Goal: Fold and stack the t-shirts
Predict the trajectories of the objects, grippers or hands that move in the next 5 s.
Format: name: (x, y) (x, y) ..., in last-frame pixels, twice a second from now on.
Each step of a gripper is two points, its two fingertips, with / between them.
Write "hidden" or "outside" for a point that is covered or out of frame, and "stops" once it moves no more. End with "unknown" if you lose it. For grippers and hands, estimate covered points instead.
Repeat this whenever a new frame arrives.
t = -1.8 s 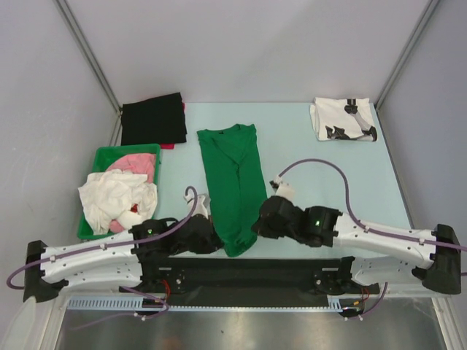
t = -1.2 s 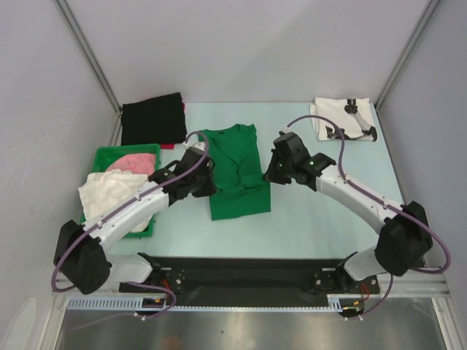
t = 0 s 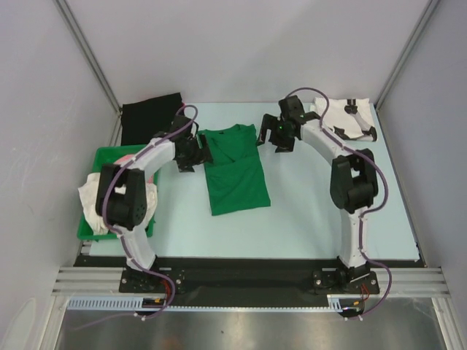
green t-shirt: (234, 170) (234, 170) (234, 170) (234, 170) (235, 171) (239, 178) (243, 193) (246, 195) (247, 193) (247, 190) (246, 187)
robot's left gripper: (195, 170)/(213, 163) (195, 211)/(213, 206) (202, 217)/(217, 212) (209, 215)/(220, 210) (216, 213)/(219, 212) (219, 216)/(219, 216) (209, 234)/(209, 234) (214, 194)/(214, 194) (220, 171)/(220, 171) (226, 168)/(226, 168) (211, 161)/(228, 156)
robot's right gripper: (257, 146)/(275, 152) (263, 197)/(276, 201) (264, 203)/(268, 204) (265, 205)/(271, 207) (266, 206)/(266, 206) (270, 221)/(270, 221) (275, 250)/(275, 250) (284, 198)/(284, 198) (284, 180)/(284, 180) (284, 174)/(284, 174) (279, 165)/(294, 169)

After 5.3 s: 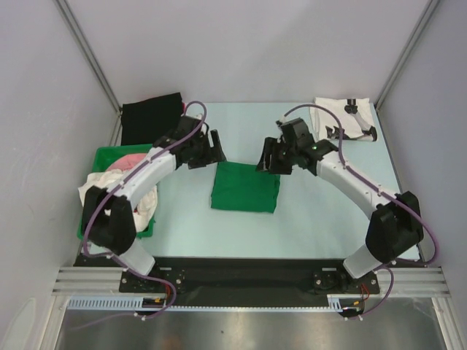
green t-shirt: (246, 187) (246, 189) (250, 194) (248, 193) (247, 192) (275, 175) (314, 145) (330, 120) (334, 110) (336, 111) (338, 113)
robot's left gripper: (206, 165)/(225, 160) (208, 187)/(226, 184) (198, 175)/(218, 175) (181, 178)/(203, 181) (179, 176)/(200, 178) (171, 191)/(193, 193) stops
robot's right gripper: (258, 170)/(270, 172) (265, 204)/(271, 206) (270, 200)/(292, 206) (276, 193)/(294, 200) (276, 188)/(276, 188) (296, 164)/(296, 164) (335, 125)/(335, 125) (347, 100)/(347, 100) (354, 89)/(354, 89) (360, 90)/(360, 90) (360, 94)/(360, 94)

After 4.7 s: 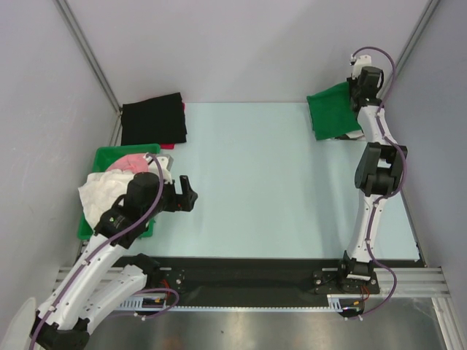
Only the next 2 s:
robot's left gripper: (172, 192)/(196, 194) (173, 193)/(196, 195) (172, 192)/(195, 194) (169, 191)/(194, 193) (163, 189)/(188, 191)
robot's right gripper: (358, 90)/(358, 90) (354, 94)/(371, 93) (354, 90)/(377, 97) (259, 142)/(284, 145) (239, 212)/(263, 205)

